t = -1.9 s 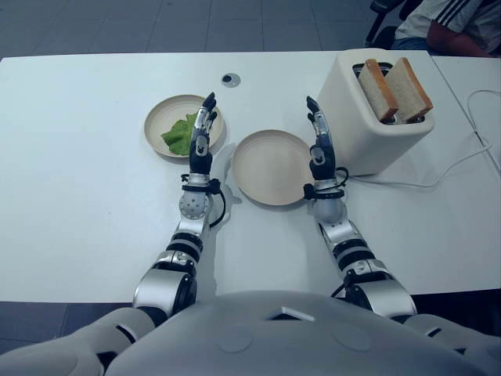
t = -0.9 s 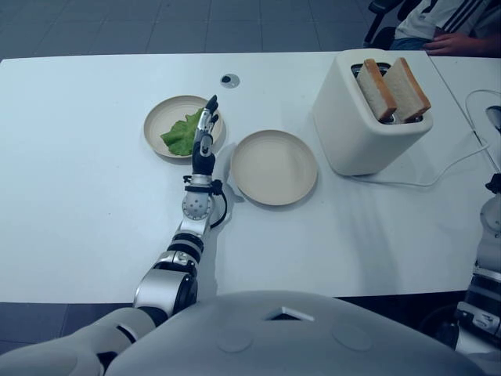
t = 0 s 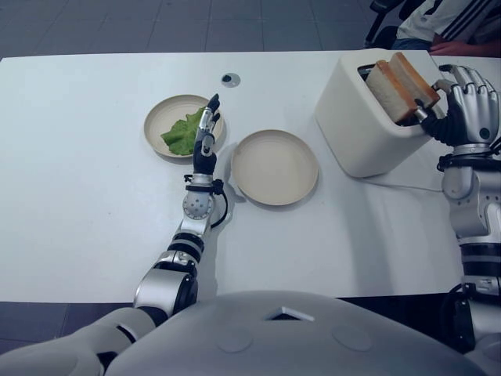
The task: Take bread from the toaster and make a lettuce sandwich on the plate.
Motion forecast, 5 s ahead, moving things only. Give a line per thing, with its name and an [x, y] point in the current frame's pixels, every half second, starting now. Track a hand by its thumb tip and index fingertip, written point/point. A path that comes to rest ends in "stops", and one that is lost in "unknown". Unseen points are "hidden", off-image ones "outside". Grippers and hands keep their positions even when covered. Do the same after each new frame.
white bread slice: [410, 86] [346, 111] [282, 137] [269, 155] [272, 160] stops
white bread slice: [387, 95] [386, 95] [385, 95] [384, 95] [384, 95] [384, 95] hidden [384, 95] [383, 93] [391, 66] [398, 38]
green lettuce leaf: [187, 132] [187, 132] [187, 132] [187, 132] [188, 130] [199, 112] [261, 127] [273, 146] [283, 150] stops
left robot hand: [208, 138]/[218, 95] [189, 131]/[185, 88] [169, 124]/[153, 81] [179, 113]/[149, 75] [181, 134]/[163, 111] [188, 125]/[181, 107] [243, 137]/[240, 119] [257, 151]/[258, 132] [268, 157]/[268, 126] [266, 164]/[268, 124] [264, 170]/[268, 123]
right robot hand: [416, 104]/[434, 86] [358, 115]/[373, 99] [300, 125]/[312, 112] [288, 144]/[298, 131] [286, 152]/[296, 112] [285, 147]/[299, 82] [317, 133]/[346, 47] [413, 103]/[479, 22] [367, 110]/[402, 68] [402, 76]/[434, 44] [436, 42]/[466, 20]

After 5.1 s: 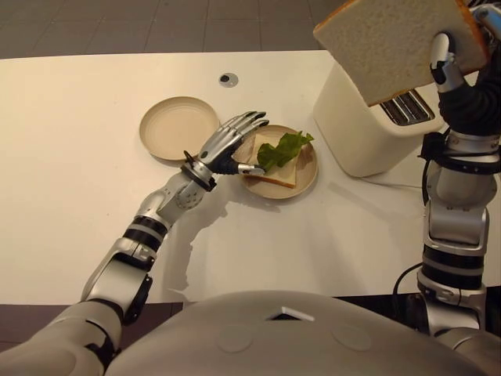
white bread slice: [400, 33] [365, 55] [345, 67] [343, 75] [341, 80] [342, 84] [351, 82] [345, 74] [336, 74] [324, 84] [332, 79]
green lettuce leaf: [283, 150] [283, 150] [283, 150] [283, 150] [283, 150] [283, 150] [283, 150] [283, 150] [283, 150] [276, 141] [276, 137]
left robot hand: [264, 172]/[268, 122] [274, 154]/[270, 103] [251, 146]/[238, 102] [244, 144]/[229, 101] [257, 145]/[242, 103] [264, 148]/[250, 105] [252, 154]/[237, 107] [265, 159]/[255, 108] [290, 160]/[283, 107] [267, 137]/[251, 92] [272, 153]/[264, 109]
right robot hand: [443, 35]/[472, 16] [399, 55]/[423, 34] [374, 70]/[395, 51] [369, 78]/[390, 61] [366, 83]/[385, 67] [366, 86]/[384, 71] [379, 82]/[396, 68] [373, 73]/[390, 58] [363, 72]/[380, 57] [350, 82]/[365, 68] [358, 74]/[373, 60]

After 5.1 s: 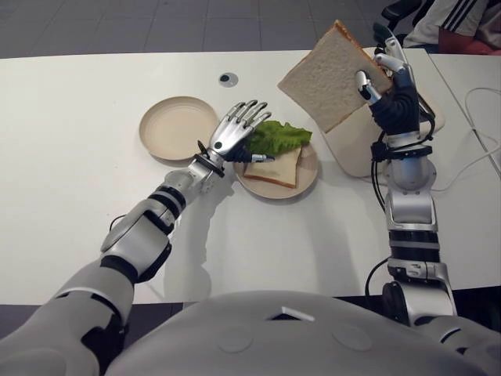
white bread slice: [273, 161] [269, 152] stops
white bread slice: [335, 78] [339, 78] [326, 85] [327, 84] [324, 86] [323, 89] [322, 92] [322, 94] [323, 95] [322, 96] [325, 91]
green lettuce leaf: [276, 137] [274, 131] [265, 120] [264, 118] [263, 117] [263, 118] [264, 118] [264, 118] [263, 117] [261, 117] [269, 125]
round beige plate: [276, 161] [270, 152] [269, 150] stops
left robot hand: [275, 158]/[270, 114] [260, 142]/[262, 121] [269, 140]/[263, 106] [263, 128]/[258, 87] [247, 131]/[246, 110] [258, 131]/[252, 105] [269, 131]/[258, 99] [273, 132]/[261, 101] [256, 127]/[257, 111] [253, 121]/[255, 107] [259, 125]/[261, 110]
right robot hand: [361, 72]/[376, 58] [367, 75]/[382, 60] [352, 81]/[366, 67] [354, 81]/[369, 67] [350, 83]/[364, 70] [348, 85]/[363, 73] [347, 88]/[362, 75] [346, 90]/[361, 77] [347, 91]/[362, 79] [346, 93]/[361, 80] [349, 87]/[364, 75]

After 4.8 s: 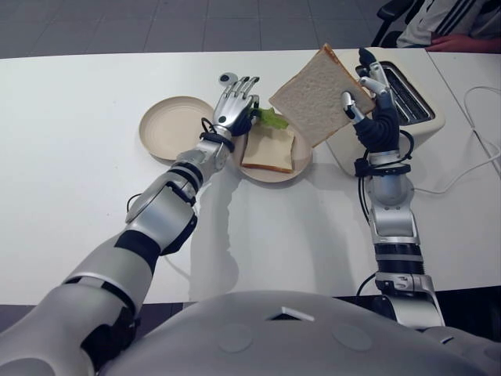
white bread slice: [268, 150] [268, 150] [271, 156] [272, 158] [273, 160] [273, 160] [273, 160] [275, 162] [277, 160] [276, 139] [275, 118]
white bread slice: [322, 96] [329, 83] [330, 81] [305, 107] [279, 133] [271, 134] [268, 139] [270, 145] [273, 145] [273, 128] [273, 110]
green lettuce leaf: [265, 117] [275, 137] [279, 147] [276, 148] [273, 150] [274, 151] [274, 152] [275, 153] [278, 150] [277, 130] [276, 110]
round beige plate: [272, 147] [272, 147] [272, 154] [273, 155] [274, 157] [274, 158] [274, 158] [276, 160] [279, 158] [278, 137] [278, 117]
cream toaster: [375, 112] [375, 112] [375, 112] [377, 105] stops
left robot hand: [255, 117]/[258, 99] [264, 139]/[265, 127] [272, 164]/[270, 139] [249, 153]/[236, 114] [225, 142]/[202, 89] [256, 187]/[260, 130] [267, 209]/[282, 156] [268, 210]/[283, 164] [270, 204]/[282, 164] [263, 185]/[270, 158] [256, 165]/[258, 152]
right robot hand: [346, 92]/[361, 80] [354, 79]/[369, 67] [356, 78]/[372, 64] [323, 97]/[333, 85] [289, 117]/[295, 107] [280, 118]/[285, 108] [275, 124]/[280, 113] [283, 117]/[291, 90] [293, 110]/[304, 65] [281, 138]/[286, 109] [269, 166]/[268, 153]

